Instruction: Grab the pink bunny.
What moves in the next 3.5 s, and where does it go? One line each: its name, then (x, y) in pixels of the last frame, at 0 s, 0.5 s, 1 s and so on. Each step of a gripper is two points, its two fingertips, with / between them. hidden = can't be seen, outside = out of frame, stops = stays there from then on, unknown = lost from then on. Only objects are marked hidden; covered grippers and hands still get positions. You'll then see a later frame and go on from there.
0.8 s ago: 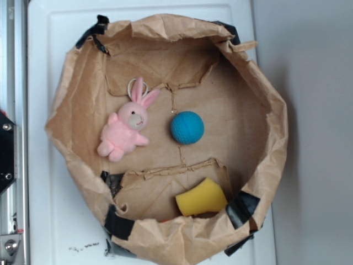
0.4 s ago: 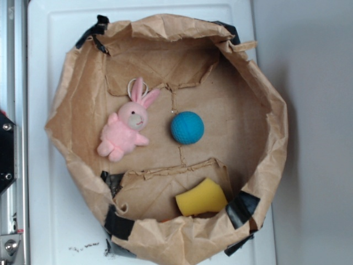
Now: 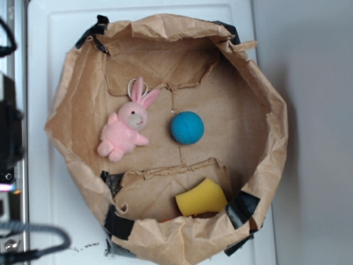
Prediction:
robot's right gripper: (5, 139)/(1, 233) (52, 105)/(62, 185) (77, 111)/(89, 186) (146, 121)/(163, 183) (145, 103)/(157, 153) (144, 108)/(151, 153) (148, 116)/(154, 149) (144, 120)/(151, 154)

